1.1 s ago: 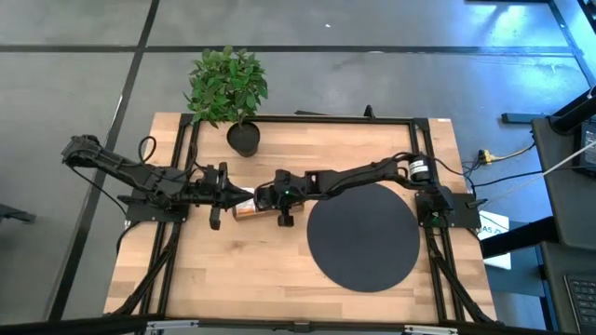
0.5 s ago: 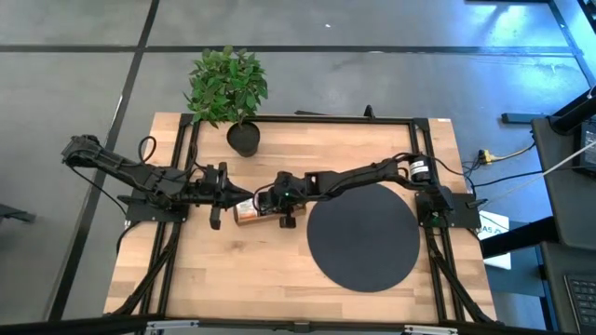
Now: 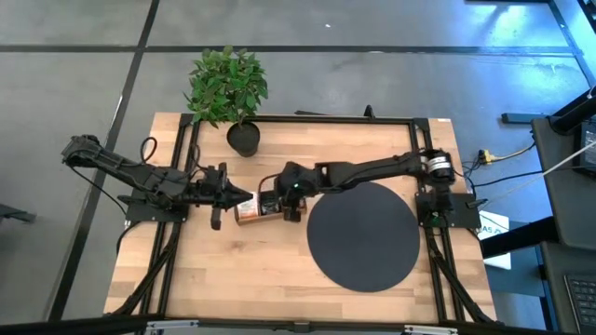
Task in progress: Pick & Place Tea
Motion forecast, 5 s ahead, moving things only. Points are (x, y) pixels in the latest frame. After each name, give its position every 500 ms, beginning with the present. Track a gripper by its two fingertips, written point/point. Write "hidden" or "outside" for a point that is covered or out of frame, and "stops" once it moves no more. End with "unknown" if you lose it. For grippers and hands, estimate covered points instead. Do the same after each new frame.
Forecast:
robot's left gripper: (254, 196)/(254, 197) (250, 190)/(250, 190) (234, 182)/(234, 183) (224, 175)/(224, 176) (230, 181)/(230, 182) (234, 186)/(234, 187) stops
robot's right gripper: (275, 201)/(275, 194) (317, 193)/(318, 186) (351, 196)/(350, 190) (366, 201)/(363, 195) (373, 201)/(370, 194) (376, 199)/(373, 192) (380, 195)/(378, 188) (376, 200)/(374, 193) stops

